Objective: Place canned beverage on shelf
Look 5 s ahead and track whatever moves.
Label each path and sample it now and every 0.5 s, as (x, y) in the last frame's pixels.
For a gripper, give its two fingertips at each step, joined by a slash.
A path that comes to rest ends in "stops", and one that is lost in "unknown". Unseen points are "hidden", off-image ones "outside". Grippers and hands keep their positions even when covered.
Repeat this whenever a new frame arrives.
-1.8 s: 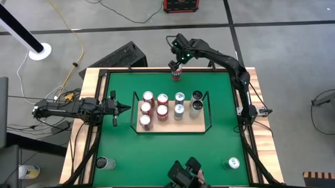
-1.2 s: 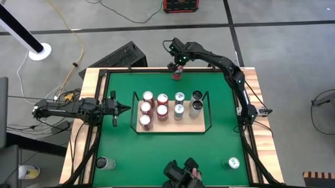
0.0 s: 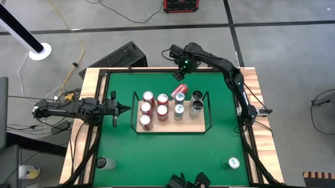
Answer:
red soda can: (179, 91) (179, 91) (179, 92) (179, 91) (177, 90) (176, 89) (173, 87) (169, 85) (167, 82) stops
robot's left gripper: (131, 108)/(131, 108) (131, 109)/(131, 109) (131, 109)/(131, 109) (131, 109)/(131, 109) (131, 109)/(131, 109) (131, 109)/(131, 109) (131, 109)/(131, 109) (129, 101)/(129, 101) (146, 72)/(146, 72) (166, 67)/(167, 68) (170, 70)/(174, 76)
robot's right gripper: (182, 80)/(190, 74) (183, 85)/(185, 83) (181, 90)/(181, 90) (177, 88)/(177, 88) (181, 90)/(181, 90) (176, 90)/(176, 90) (173, 81)/(173, 80) (175, 76)/(175, 76) (186, 76)/(186, 76) (198, 82)/(198, 81) (200, 83)/(200, 82)

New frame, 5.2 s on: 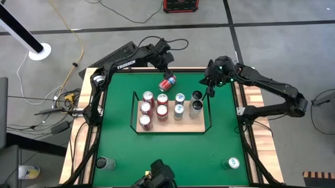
red soda can: (167, 83) (168, 84) (169, 84) (165, 80) (161, 75) (157, 87) (152, 111) (152, 122) (156, 119) stops
robot's left gripper: (168, 67)/(173, 75) (167, 76)/(173, 84) (166, 83)/(171, 91) (168, 78)/(171, 85) (169, 61)/(172, 69) (148, 86)/(148, 98) (146, 118)/(143, 131) (156, 114)/(160, 124) (158, 109)/(162, 119) stops
robot's right gripper: (199, 83)/(199, 82) (199, 82)/(199, 82) (199, 83)/(199, 82) (199, 83)/(199, 82) (198, 83)/(198, 82) (190, 90)/(190, 90) (173, 127)/(173, 127) (173, 129)/(175, 123) (168, 122)/(174, 107) (158, 127)/(163, 109) (157, 126)/(161, 109)

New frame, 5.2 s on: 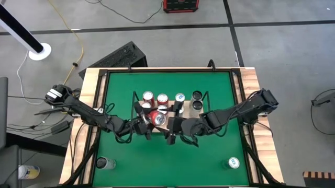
red soda can: (155, 118) (155, 116) (158, 115) (167, 119) (171, 137) (174, 127) stops
robot's left gripper: (158, 108)/(162, 118) (157, 107)/(161, 117) (157, 107)/(162, 117) (137, 93)/(146, 105) (118, 77)/(125, 90) (119, 79)/(125, 91) (120, 80)/(125, 92) (120, 80)/(125, 92) (120, 80)/(125, 92) (120, 80)/(125, 92) (121, 83)/(126, 95)
robot's right gripper: (155, 126)/(159, 109) (153, 124)/(158, 108) (155, 123)/(159, 109) (174, 121)/(176, 107) (177, 140)/(175, 126) (176, 135)/(174, 123) (179, 133)/(176, 122) (179, 131)/(176, 118) (179, 129)/(176, 116) (176, 127)/(173, 113) (192, 126)/(193, 116)

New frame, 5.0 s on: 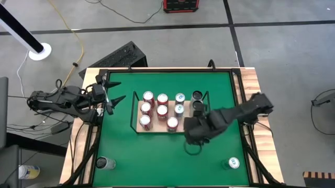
red soda can: (172, 125) (172, 125) (170, 125) (168, 126) (166, 126) (164, 125) (163, 124) stops
robot's left gripper: (121, 83)/(126, 95) (116, 77)/(123, 87) (117, 79)/(124, 88) (117, 79)/(124, 89) (118, 80)/(125, 91) stops
robot's right gripper: (192, 126)/(193, 116) (180, 127)/(180, 127) (178, 122)/(178, 122) (173, 123)/(173, 123) (173, 133)/(173, 132) (170, 127)/(170, 127) (168, 132)/(168, 132) (167, 127)/(167, 127) (168, 131)/(168, 131) (195, 147)/(195, 146) (229, 157)/(230, 157)

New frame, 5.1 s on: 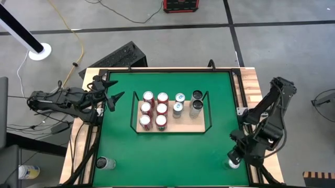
green soda can: (230, 163) (230, 163) (230, 163) (230, 163) (230, 163) (230, 163) (227, 166) (227, 165) (229, 165) (229, 166) (219, 159)
robot's right gripper: (233, 155)/(233, 155) (236, 155)/(239, 152) (231, 158)/(242, 151) (229, 165)/(240, 157) (228, 164)/(239, 156) (228, 160)/(240, 152) (223, 154)/(235, 147) (220, 162)/(231, 155) (227, 170)/(238, 161) (228, 170)/(237, 163) (220, 164)/(226, 158)

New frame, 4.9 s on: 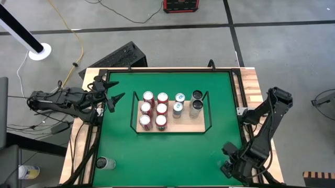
green soda can: (226, 164) (198, 141) (191, 122) (196, 122) (196, 122) (196, 123) (196, 123) (196, 123) (193, 122) (189, 122) (188, 122)
robot's right gripper: (225, 166)/(232, 160) (197, 144)/(201, 135) (195, 125)/(198, 117) (199, 125)/(202, 117) (197, 125)/(202, 114) (202, 127)/(205, 117) (206, 126)/(206, 126) (206, 122)/(206, 122) (202, 121)/(202, 121) (194, 122)/(194, 122) (192, 120)/(192, 120)

